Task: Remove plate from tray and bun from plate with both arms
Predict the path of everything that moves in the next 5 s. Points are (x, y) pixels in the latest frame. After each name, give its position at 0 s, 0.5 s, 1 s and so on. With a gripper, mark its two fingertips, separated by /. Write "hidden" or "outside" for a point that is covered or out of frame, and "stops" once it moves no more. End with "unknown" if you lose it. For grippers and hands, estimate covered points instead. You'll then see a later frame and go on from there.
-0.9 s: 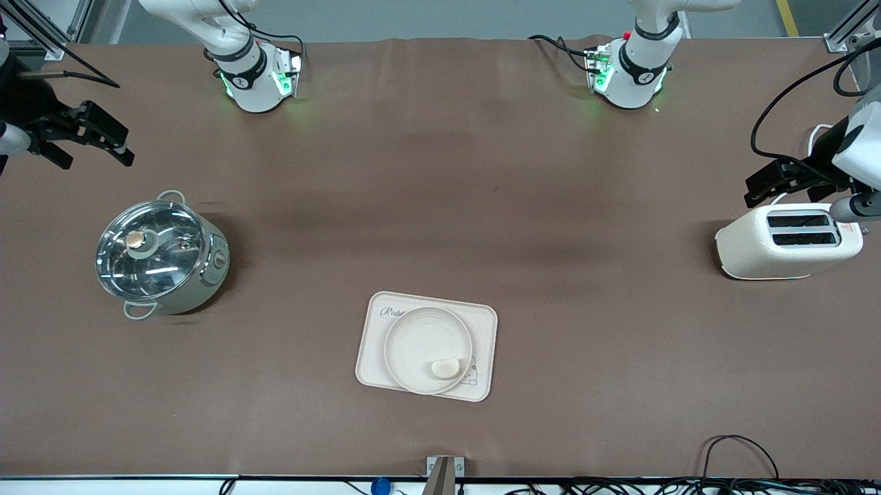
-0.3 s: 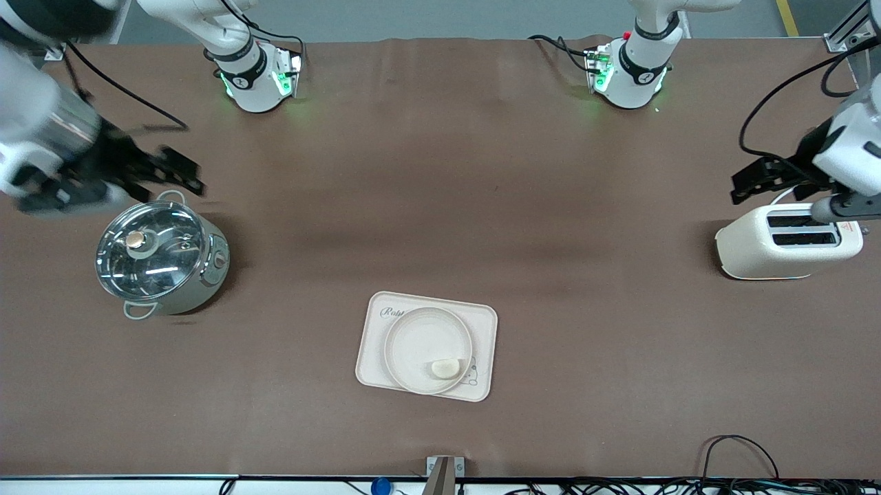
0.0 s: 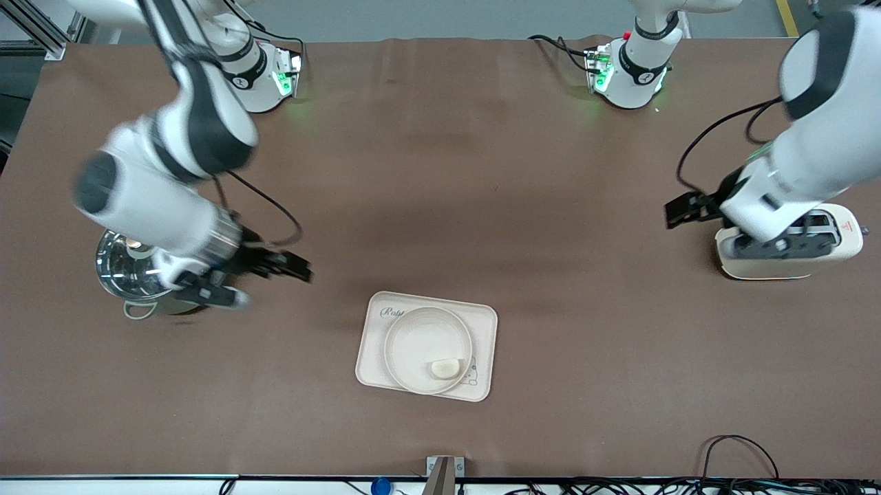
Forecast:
round cream plate: (428, 351) (428, 351) (428, 351) (435, 350) (453, 318) (483, 236) (494, 208) stops
small pale bun: (445, 368) (445, 368) (445, 368) (451, 368) (469, 337) (501, 251) (510, 224) stops
robot's left gripper: (670, 224)/(722, 224) (616, 255)/(662, 257) (610, 255)/(655, 257) (594, 256)/(638, 255) (539, 248)/(579, 243) (525, 246)/(560, 238) (516, 239)/(551, 232) (510, 222)/(545, 215) (503, 219)/(537, 211) (495, 226)/(526, 218) (499, 226)/(518, 221)
robot's right gripper: (270, 274)/(308, 277) (361, 335)/(385, 341) (381, 340)/(398, 344) (394, 346)/(396, 346) (413, 319)/(415, 319) (448, 225)/(449, 225) (447, 213)/(459, 213) (379, 261)/(413, 262) (260, 294)/(301, 293) (130, 254)/(179, 255) (61, 171)/(116, 173)

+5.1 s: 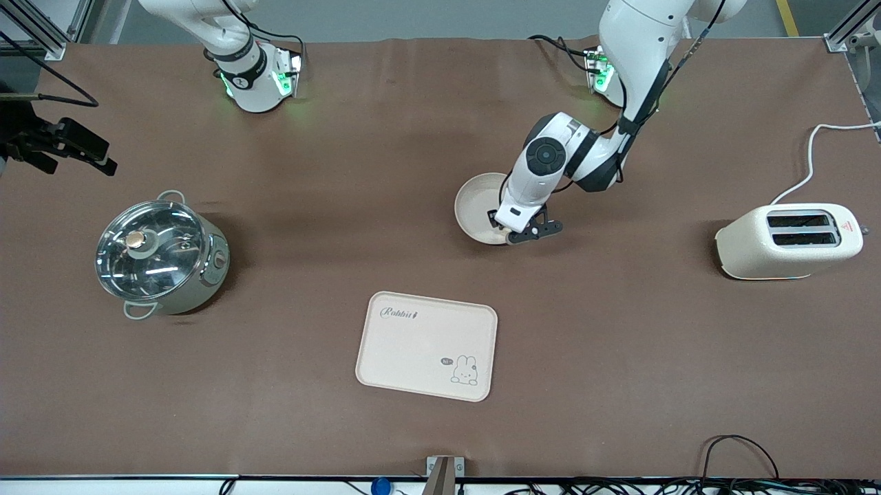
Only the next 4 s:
small pale bun: (508, 226) hidden hidden hidden hidden (610, 293) stops
robot's left gripper: (499, 226)/(517, 221) (504, 230)/(521, 225) (566, 277)/(585, 273) (591, 295)/(610, 294) (591, 294)/(622, 292) (590, 279)/(631, 275) (645, 250)/(699, 244) (724, 223)/(786, 219) (719, 206)/(779, 201)

